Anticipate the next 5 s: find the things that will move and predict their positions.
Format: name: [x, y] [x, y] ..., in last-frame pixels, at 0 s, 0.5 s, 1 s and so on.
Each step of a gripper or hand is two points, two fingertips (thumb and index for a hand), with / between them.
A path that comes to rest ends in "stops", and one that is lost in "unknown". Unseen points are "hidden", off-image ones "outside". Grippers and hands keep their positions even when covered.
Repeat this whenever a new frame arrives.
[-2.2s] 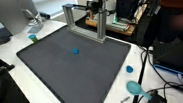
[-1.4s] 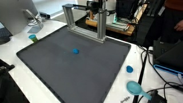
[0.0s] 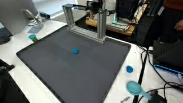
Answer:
gripper: outside outside outside/[97, 1] [87, 1]/[96, 2] [87, 2]/[95, 3] [88, 4]/[95, 5] stops

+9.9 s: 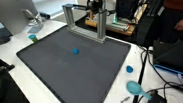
wooden roller with black grip: [91, 15] [91, 15] [85, 9] [82, 13] [81, 16] [78, 23] [73, 33] [74, 36] [73, 39] [74, 40] [75, 42]
human hand: [174, 28]/[176, 30] [174, 28]/[177, 30] [179, 28]/[182, 29] outside outside outside outside outside outside outside outside
gripper: [89, 4]/[94, 4] [88, 3]/[93, 4] outside outside [79, 1]/[85, 1] [75, 9]/[80, 11] [68, 21]/[73, 23] [70, 25]/[75, 26] [70, 28]/[74, 30] [71, 31]/[76, 33] [72, 32]/[76, 34]

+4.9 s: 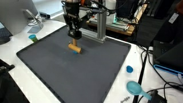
wooden roller with black grip: [75, 42] [74, 44] [72, 46] [72, 41] [75, 41] [75, 43] [75, 44] [75, 43] [75, 43] [74, 42] [73, 41]
gripper: [72, 32]/[76, 34] [72, 34]/[77, 36] [69, 35]/[74, 37] [68, 28]/[72, 30] [73, 31]/[78, 32] [73, 32]/[77, 34] [73, 34]/[78, 36] [72, 33]/[77, 35] [72, 34]/[76, 36] [71, 33]/[74, 35] [70, 32]/[74, 34]

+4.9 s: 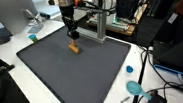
wooden roller with black grip: [74, 42] [71, 39] [68, 37] [72, 40] [71, 40] [70, 39] [71, 40] [71, 41] [71, 41] stops
gripper: [71, 32]/[74, 34] [68, 31]/[71, 33] [65, 26]/[69, 28] [68, 30]/[72, 32] [68, 29]/[71, 31] [66, 28]/[69, 30] [66, 31]/[70, 33] [68, 32]/[71, 34] [66, 30]/[69, 32] [66, 30]/[69, 32] [66, 32]/[69, 34]

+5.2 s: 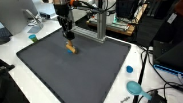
wooden roller with black grip: [70, 42] [70, 43] [70, 43] [70, 43] [69, 44] [68, 44] [67, 45] [66, 45] [65, 45] [63, 46] [63, 46]
gripper: [66, 32]/[69, 35] [65, 33]/[69, 35] [66, 33]/[69, 36] [65, 33]/[68, 35] [64, 33]/[67, 36] [64, 34]/[66, 36] [62, 35]/[64, 37] [61, 35]/[63, 38] [60, 35]/[61, 38] [59, 35]/[60, 38] [58, 35]/[59, 38]

